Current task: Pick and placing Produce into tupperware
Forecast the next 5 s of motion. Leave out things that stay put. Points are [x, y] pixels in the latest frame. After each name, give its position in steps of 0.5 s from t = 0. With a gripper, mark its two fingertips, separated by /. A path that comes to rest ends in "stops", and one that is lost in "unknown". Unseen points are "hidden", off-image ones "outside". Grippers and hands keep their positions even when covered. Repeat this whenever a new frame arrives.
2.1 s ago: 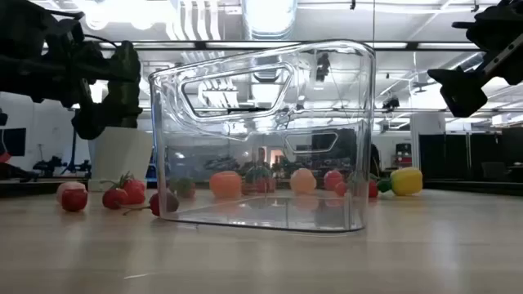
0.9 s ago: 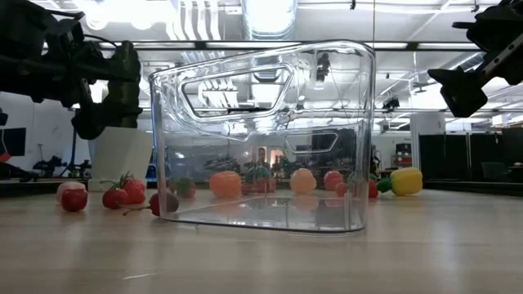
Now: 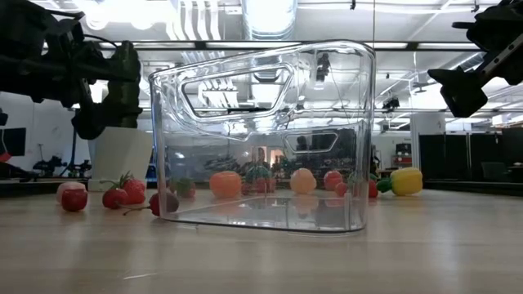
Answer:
robot's left gripper: [139, 119]/[137, 92] [139, 119]/[137, 92] [139, 119]/[137, 92] [139, 119]/[137, 92] [146, 98]/[143, 69] [143, 68]/[148, 54] [147, 68]/[148, 51] [155, 67]/[146, 52] [156, 68]/[153, 54] [160, 84]/[158, 67] [162, 104]/[163, 80]
robot's right gripper: [473, 25]/[428, 76] [473, 25]/[428, 76] [464, 22]/[423, 72] [433, 22]/[410, 67] outside/[425, 8] outside/[405, 3] [381, 20]/[413, 22] [353, 20]/[383, 16] [350, 48]/[376, 56] [386, 91]/[416, 95] [390, 96]/[420, 97]

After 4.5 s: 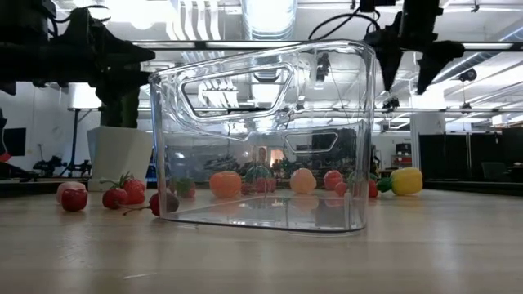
robot's left gripper: [160, 85]/[158, 68] [163, 104]/[164, 80] [165, 103]/[167, 80] [166, 105]/[167, 81] [166, 111]/[168, 89] [166, 113]/[168, 90] [166, 113]/[168, 90] [166, 111]/[168, 88] [166, 110]/[167, 87] [166, 110]/[167, 86] [168, 103]/[168, 79]
robot's right gripper: [389, 92]/[420, 94] [388, 96]/[419, 97] [430, 91]/[455, 94] [463, 89]/[478, 95] outside outside outside outside outside outside [404, 92]/[422, 101]

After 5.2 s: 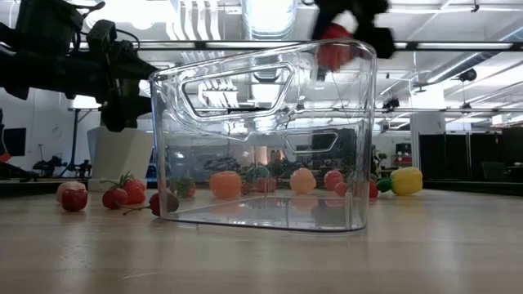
red pomegranate: [335, 47] [316, 94] [298, 141] [283, 178] stops
pale pink peach: [71, 194] [71, 194] [71, 194] [71, 194] [71, 194] [71, 194] [71, 194] [71, 194] [71, 194] [71, 194] [78, 183]
robot's left gripper: [168, 103]/[168, 79] [168, 103]/[168, 79] [168, 103]/[167, 78] [174, 54]/[168, 21] outside [131, 63]/[124, 49] [99, 120]/[81, 110] [95, 161]/[79, 159] [80, 188]/[62, 190] [77, 202]/[66, 204] [113, 158]/[107, 158]
robot's right gripper: [311, 43]/[329, 71] [290, 96]/[309, 123] [249, 60]/[285, 93] [276, 4]/[303, 35] outside/[325, 20] [320, 9]/[342, 29] [327, 20]/[349, 35] [332, 37]/[356, 48] [334, 43]/[358, 53] stops

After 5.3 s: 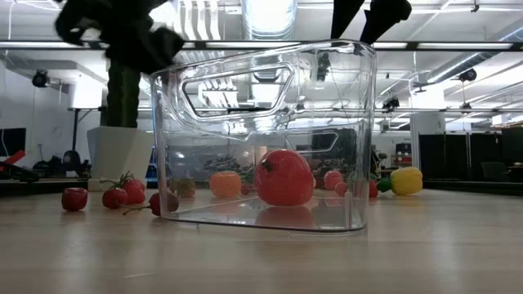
pale pink peach: hidden [251, 88] [249, 125] [247, 161] [246, 190] stops
red strawberry with green leaves: [135, 189] [135, 189] [135, 189] [135, 189] [135, 189] [135, 189] [145, 178] [195, 120] [244, 96] [278, 194] [286, 198]
robot's left gripper: [186, 81]/[178, 81] [262, 96]/[252, 98] [220, 96]/[205, 101] [127, 139]/[147, 129] [122, 178]/[146, 178] [124, 194]/[141, 196] [135, 191]/[146, 192] [210, 113]/[217, 105] [253, 101]/[253, 85] [251, 91]/[256, 58] [219, 56]/[223, 20]
robot's right gripper: [334, 42]/[359, 52] [344, 16]/[371, 36] [349, 10]/[374, 30] [347, 28]/[375, 41] [344, 32]/[373, 42] [344, 32]/[373, 43] [352, 36]/[383, 45] [402, 71]/[439, 71] [414, 98]/[459, 105] [416, 118]/[456, 120] [392, 150]/[424, 153]

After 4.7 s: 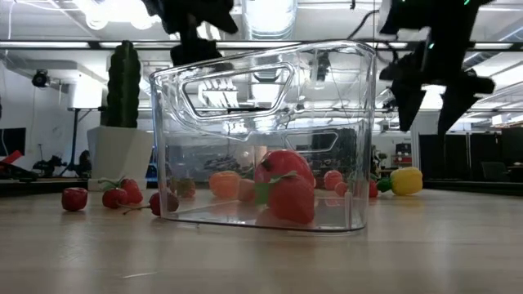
red pomegranate: [285, 178] [285, 178] [285, 178] [285, 178] [285, 178] [283, 178] [276, 177] stops
yellow toy pineapple: [403, 181] [403, 181] [403, 181] [402, 178] [376, 137] [344, 118] [332, 166] [328, 185] stops
red strawberry: [346, 188] [346, 188] [346, 188] [346, 188] [346, 188] [346, 188] [346, 188] [346, 188] [346, 188] [346, 188] [342, 155]
robot's left gripper: [233, 72]/[236, 34] [216, 58]/[220, 24] [205, 68]/[207, 38] [202, 70]/[206, 42] [203, 70]/[206, 42] [203, 72]/[207, 47] [198, 76]/[204, 51] [198, 77]/[204, 53] [198, 81]/[204, 60] [192, 88]/[199, 70] [191, 87]/[198, 67]
robot's right gripper: [403, 133]/[438, 134] [400, 166]/[421, 163] [405, 194]/[412, 183] [403, 184]/[409, 180] [401, 163]/[408, 161] [334, 51]/[342, 73] [323, 72]/[334, 87] [350, 137]/[376, 140] [349, 175]/[376, 174] [353, 186]/[374, 184] [359, 180]/[374, 179]

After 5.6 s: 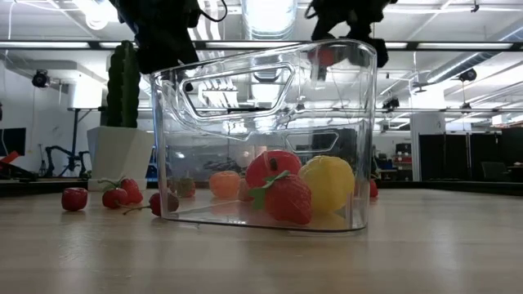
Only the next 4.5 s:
red strawberry: [327, 56] [315, 143] hidden hidden hidden hidden hidden hidden hidden hidden
red apple: hidden hidden hidden hidden hidden hidden hidden hidden [317, 122] [322, 35]
robot's left gripper: [192, 88]/[200, 71] [191, 87]/[201, 70] [174, 99]/[187, 85] [173, 111]/[184, 106] [179, 121]/[193, 118] [180, 130]/[195, 127] stops
robot's right gripper: [314, 44]/[325, 67] [294, 60]/[308, 90] [310, 70]/[333, 85] [323, 125]/[347, 128] [330, 163]/[352, 162] [324, 172]/[346, 173] [323, 181]/[345, 180] [328, 183]/[344, 182] [308, 119]/[324, 127] [325, 30]/[328, 60]

